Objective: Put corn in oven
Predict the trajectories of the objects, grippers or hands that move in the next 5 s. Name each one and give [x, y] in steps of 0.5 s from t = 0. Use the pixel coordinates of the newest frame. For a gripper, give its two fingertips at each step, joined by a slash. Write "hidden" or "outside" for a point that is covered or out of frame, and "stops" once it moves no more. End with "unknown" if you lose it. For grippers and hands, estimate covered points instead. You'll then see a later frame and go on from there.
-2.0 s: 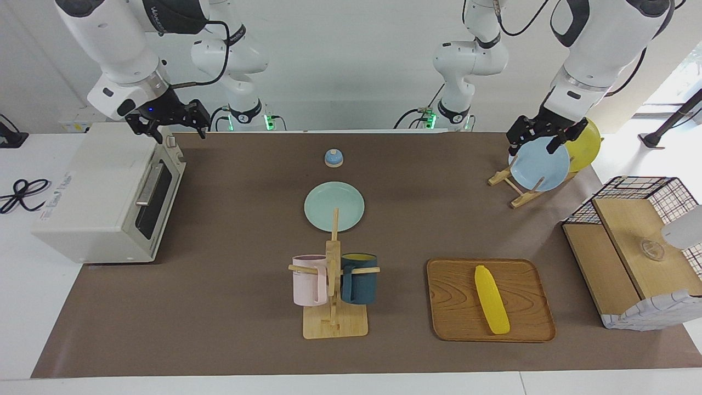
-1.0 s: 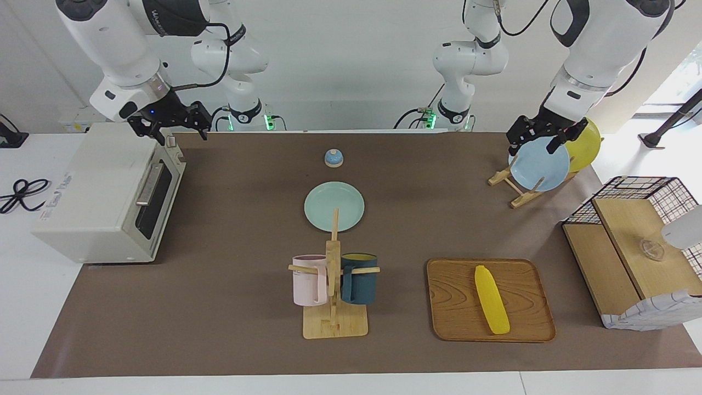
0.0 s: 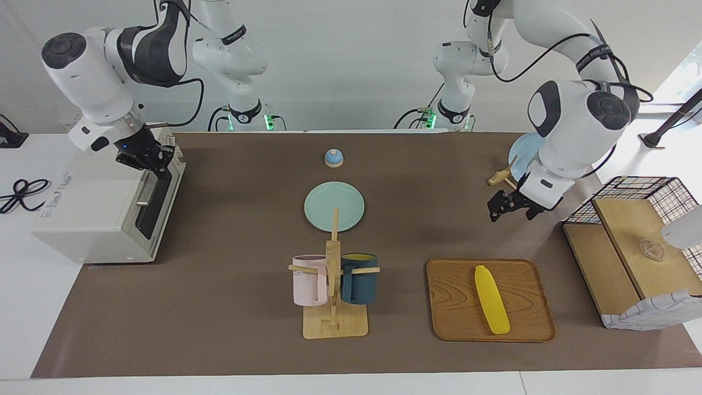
yellow corn cob: [491, 298] [491, 298] [491, 298] [491, 298] [492, 298] [490, 289] [455, 239] [389, 192] [346, 193] [333, 203] [332, 205]
oven door with glass window: [159, 201] [159, 201] [159, 201] [159, 201] [163, 202] [176, 206] [186, 211] [191, 215] stops
robot's left gripper: [495, 221]/[528, 219] [478, 269]/[511, 267] [480, 293]/[512, 291] [483, 309]/[514, 305] [485, 313]/[506, 311] [487, 307]/[506, 305] [453, 246]/[472, 243] [374, 203]/[392, 200] [331, 203]/[349, 202] [322, 213]/[339, 212] [327, 211]/[355, 210]
robot's right gripper: [161, 176]/[162, 176] [152, 182]/[152, 182] [152, 184]/[153, 184] [154, 184]/[154, 184] [170, 187]/[170, 187] [205, 202]/[205, 202] [219, 212]/[219, 212] [223, 216]/[223, 216] [227, 216]/[227, 216] [241, 217]/[246, 216] [224, 206]/[252, 200]

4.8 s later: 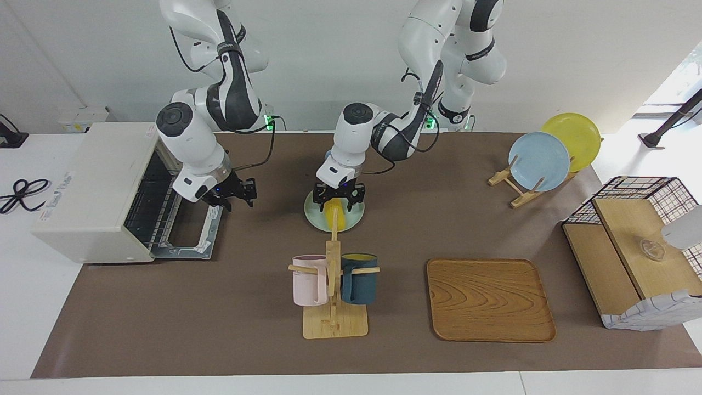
yellow corn cob: [332, 205] [332, 205] [332, 205] [332, 205] [332, 205] [332, 206] [317, 210] [243, 213] [181, 211] [153, 204] [141, 203]
pale green plate: [333, 206] [333, 206] [333, 206] [333, 206] [333, 206] [333, 207] [319, 210] [249, 213] [190, 212] [162, 205] [151, 204]
robot's left gripper: [322, 212]/[346, 212] [380, 203]/[410, 201] [472, 188]/[504, 184] [513, 154]/[547, 151] [512, 138]/[547, 135] [515, 145]/[550, 142] [517, 149]/[552, 146] [518, 148]/[553, 145] [518, 149]/[553, 146] [520, 158]/[555, 155] [522, 149]/[558, 147]
robot's right gripper: [230, 209]/[250, 205] [234, 201]/[266, 195] [313, 185]/[345, 182] [350, 207]/[376, 204] [354, 211]/[369, 209] [357, 209]/[362, 208] [346, 206]/[347, 206] [288, 207]/[289, 207] [210, 207]/[211, 207] [197, 191]/[198, 191] [181, 196]/[182, 196]

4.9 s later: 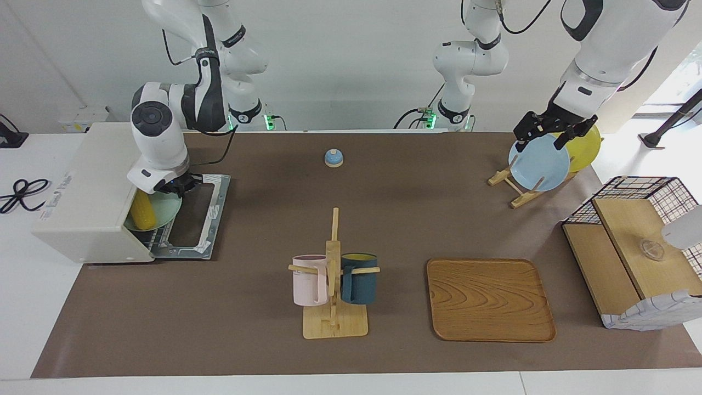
yellow corn cob: [140, 203] [143, 201] [157, 199] [158, 199] [158, 199] [158, 199] [154, 198] [143, 196] hidden hidden hidden
oven door with glass window: [192, 216] [192, 216] [192, 216] [192, 216] [192, 216] [192, 216] [188, 213] [172, 205] [159, 201] stops
robot's right gripper: [180, 196]/[181, 196] [179, 195]/[189, 194] [194, 193]/[209, 192] [233, 210]/[233, 210] [236, 217]/[236, 217] [228, 214]/[228, 214] [222, 209]/[222, 209] [175, 183]/[176, 182] [151, 176]/[151, 176] [148, 152]/[174, 145] [144, 135]/[184, 129]

